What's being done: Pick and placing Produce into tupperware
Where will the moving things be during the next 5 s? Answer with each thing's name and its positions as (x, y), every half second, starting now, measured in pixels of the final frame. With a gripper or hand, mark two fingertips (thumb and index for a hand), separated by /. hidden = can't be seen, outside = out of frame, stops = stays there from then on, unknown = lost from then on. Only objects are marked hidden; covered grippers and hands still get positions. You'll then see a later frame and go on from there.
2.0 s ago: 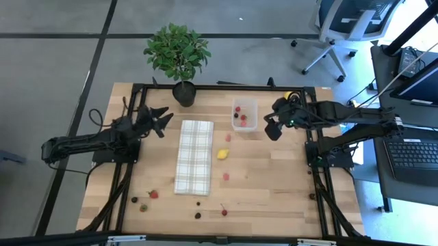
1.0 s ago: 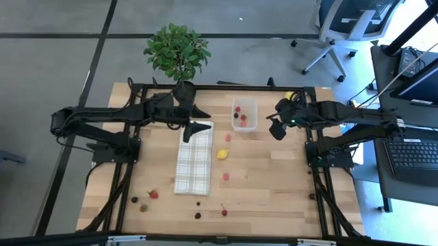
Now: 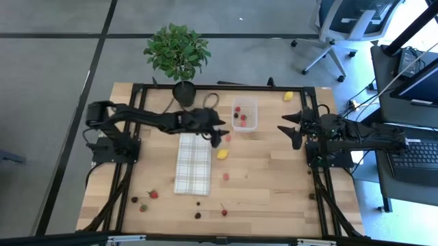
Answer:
pink raspberry: (228, 137) hidden hidden hidden hidden hidden (239, 138) hidden hidden hidden hidden
robot's left gripper: (227, 124)/(231, 132) (227, 127)/(232, 135) (227, 130)/(231, 138) (229, 132)/(234, 140) (227, 134)/(231, 141) (229, 136)/(230, 139) (236, 140)/(237, 142) (243, 108)/(245, 109) (243, 115)/(245, 118) (243, 113)/(248, 120) (234, 130)/(236, 143)

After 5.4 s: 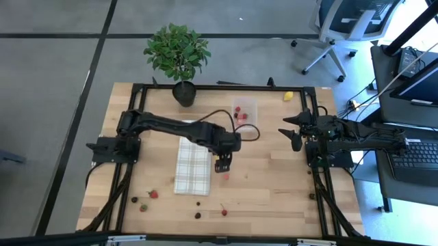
robot's left gripper: (226, 149)/(227, 161) (221, 146)/(222, 158) (224, 142)/(224, 153) (221, 147)/(222, 157) (218, 148)/(218, 159) (217, 149)/(217, 160) (217, 150)/(217, 158) (228, 136)/(229, 145) (245, 101)/(250, 107) (243, 113)/(247, 120) (244, 111)/(249, 119)

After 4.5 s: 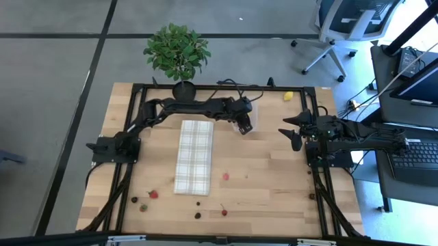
robot's left gripper: (243, 113)/(247, 120) (244, 111)/(249, 119) (253, 112)/(255, 123) (233, 145)/(234, 156) (230, 171)/(228, 181) (228, 173)/(226, 182) (226, 175)/(225, 179) (233, 148)/(233, 151) (247, 111)/(248, 113) (245, 113)/(247, 117) (254, 105)/(258, 115)

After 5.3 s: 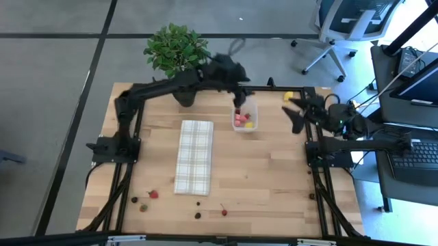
robot's left gripper: (249, 80)/(254, 92) (221, 72)/(226, 84) (197, 90)/(202, 100) (197, 92)/(201, 102) (197, 91)/(202, 101) (197, 91)/(202, 101) (198, 93)/(202, 103) (201, 99)/(203, 110) (200, 103)/(202, 115) stops
robot's right gripper: (281, 106)/(288, 98) (285, 83)/(297, 79) (278, 87)/(288, 85) (274, 92)/(284, 89) (272, 97)/(282, 92) (267, 100)/(278, 96) (268, 99)/(282, 95) (275, 93)/(290, 94) (275, 90)/(289, 95) (285, 85)/(296, 95) (284, 90)/(295, 100)

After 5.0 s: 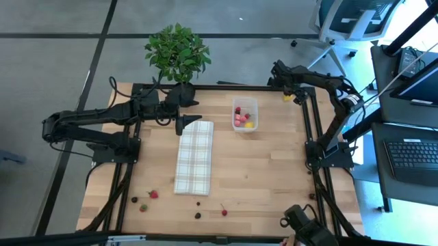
human hand: (283, 241)/(292, 235) (282, 242)/(289, 232) (280, 240)/(287, 230) (279, 238)/(286, 228) (279, 237)/(285, 226) (277, 237)/(282, 226) (277, 238)/(283, 227) (278, 238)/(284, 228) outside outside outside
robot's right gripper: (284, 90)/(295, 100) (283, 94)/(295, 103) (283, 94)/(295, 103) (282, 92)/(293, 101) (281, 91)/(292, 100) (282, 95)/(294, 103) (281, 95)/(291, 101) (283, 95)/(290, 99) (281, 97)/(288, 99) (272, 102)/(280, 99) (244, 109)/(249, 103)

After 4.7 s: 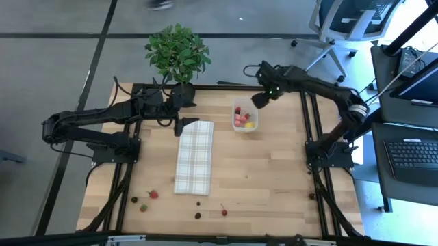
robot's left gripper: (196, 105)/(199, 118) (197, 109)/(199, 121) (198, 114)/(200, 126) (198, 114)/(200, 126) (198, 114)/(200, 126) (199, 116)/(200, 129) stops
robot's right gripper: (261, 102)/(268, 98) (240, 114)/(244, 107) (243, 118)/(245, 110) (242, 112)/(245, 103) (248, 118)/(250, 107) (279, 145)/(280, 134) (298, 175)/(302, 165) (307, 189)/(309, 177) (312, 201)/(312, 190) stops

